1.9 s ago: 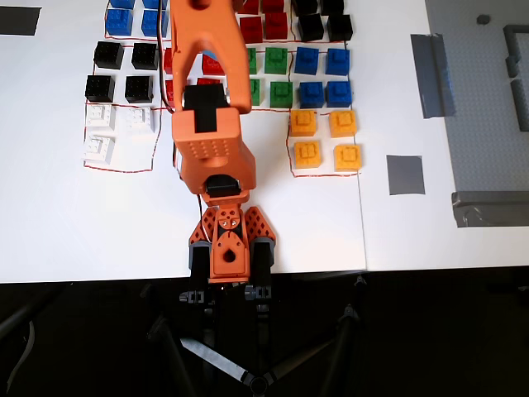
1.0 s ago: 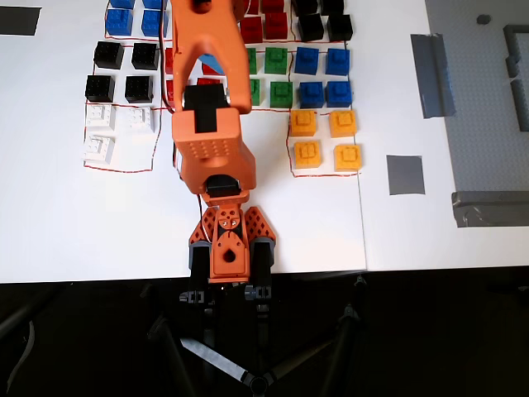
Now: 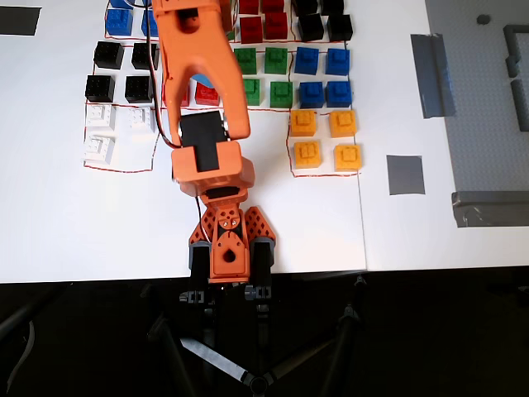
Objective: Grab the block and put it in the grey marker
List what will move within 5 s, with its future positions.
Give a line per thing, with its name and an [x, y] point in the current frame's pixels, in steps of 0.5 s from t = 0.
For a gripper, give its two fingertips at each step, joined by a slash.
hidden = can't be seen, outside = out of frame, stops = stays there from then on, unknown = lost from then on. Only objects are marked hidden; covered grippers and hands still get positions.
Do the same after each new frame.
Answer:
orange and blue robot gripper: [185, 70]/[223, 66] [185, 82]/[223, 78] [185, 81]/[223, 77] [185, 83]/[223, 79] [186, 90]/[224, 85] [187, 94]/[224, 89] [188, 95]/[223, 89] [190, 95]/[219, 89] [190, 86]/[217, 81] [187, 72]/[215, 67] [211, 59]/[239, 60]

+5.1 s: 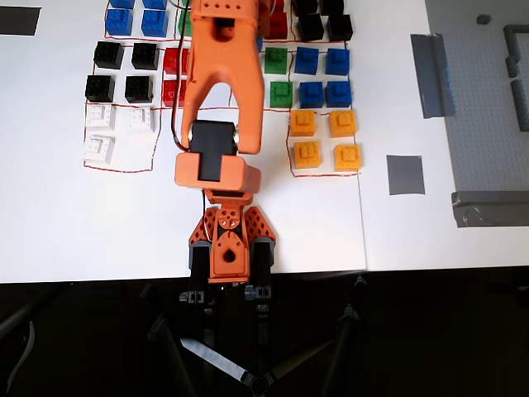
orange and blue robot gripper: [217, 57]/[246, 59] [360, 102]/[379, 122] [403, 140]/[414, 166] [403, 156]/[411, 181] [403, 157]/[411, 183] [404, 155]/[413, 186] [400, 135]/[414, 167] [351, 100]/[373, 124] [273, 64]/[303, 75] [208, 36]/[246, 37] [200, 45]/[238, 44]

